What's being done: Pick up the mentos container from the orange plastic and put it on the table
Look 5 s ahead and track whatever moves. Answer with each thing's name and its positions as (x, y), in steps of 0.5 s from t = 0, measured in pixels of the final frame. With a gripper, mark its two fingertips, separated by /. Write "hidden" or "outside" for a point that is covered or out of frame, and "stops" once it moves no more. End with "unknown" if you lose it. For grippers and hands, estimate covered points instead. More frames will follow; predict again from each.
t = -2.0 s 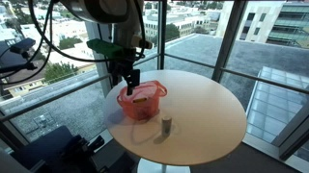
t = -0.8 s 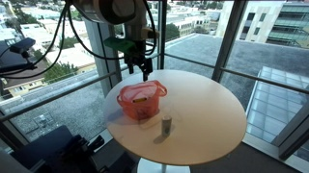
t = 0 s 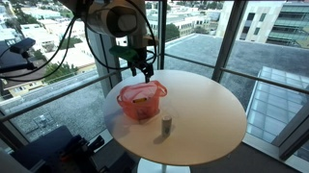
gripper: (147, 83)/(135, 77) (148, 84)/(134, 79) (150, 85)/(134, 82) (150, 84)/(134, 82) (149, 88)/(133, 87) (148, 92)/(132, 92) (145, 96)/(129, 96) (145, 98)/(130, 99) (147, 100)/(132, 101) (145, 100)/(130, 101) (145, 102)/(130, 103)

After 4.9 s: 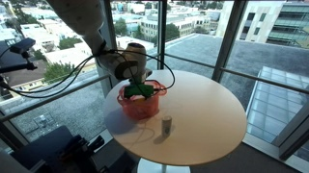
gripper: (145, 102)/(130, 102) (145, 104)/(130, 104) (145, 104)/(130, 104) (144, 103)/(134, 104) (142, 103)/(140, 103) (145, 101)/(139, 101) (148, 99)/(134, 100) stops

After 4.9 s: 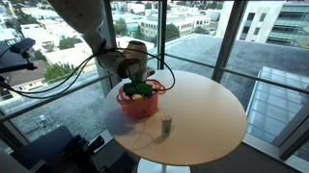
gripper: (147, 102)/(132, 101) (147, 102)/(132, 100) (149, 104)/(135, 102) (151, 107)/(136, 104) (150, 107)/(136, 104) (151, 107)/(136, 104) (152, 109)/(138, 106) (151, 112)/(136, 109) (147, 112)/(133, 109) (146, 112)/(132, 110) (142, 114)/(136, 113)

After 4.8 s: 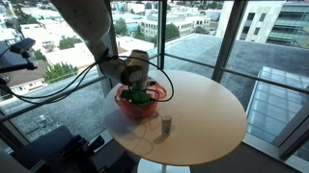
gripper: (143, 114)/(134, 112) (143, 114)/(136, 112) (147, 113)/(133, 109) (145, 111)/(130, 107) (141, 111)/(128, 107) (141, 114)/(128, 110) (143, 113)/(130, 108) (143, 111)/(131, 106) (141, 111)/(129, 106) (140, 112)/(131, 108) (141, 110)/(133, 107)

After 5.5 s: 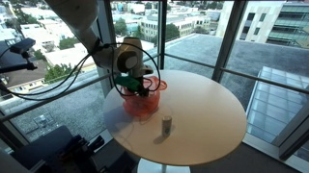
blue mentos container: (141, 98) (141, 92) (143, 87) (150, 83) (160, 89) (159, 101) (156, 112) (155, 118) (155, 120) (154, 119) (153, 121)
gripper: (143, 103)/(135, 100) (145, 96)/(136, 94) (148, 89)/(139, 87) (155, 84)/(146, 81) (165, 90)/(155, 86) (167, 103)/(157, 98) (161, 114)/(151, 108) (159, 121)/(149, 116) (160, 119)/(150, 114) (158, 117)/(148, 113) (157, 122)/(148, 118)

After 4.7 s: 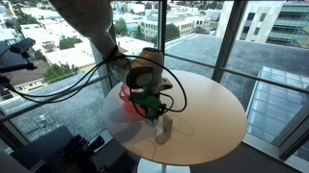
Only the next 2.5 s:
gripper: (157, 119)/(147, 115) (159, 123)/(148, 119) (161, 122)/(147, 116) (160, 118)/(145, 112) (156, 109)/(142, 102) (151, 100)/(138, 93)

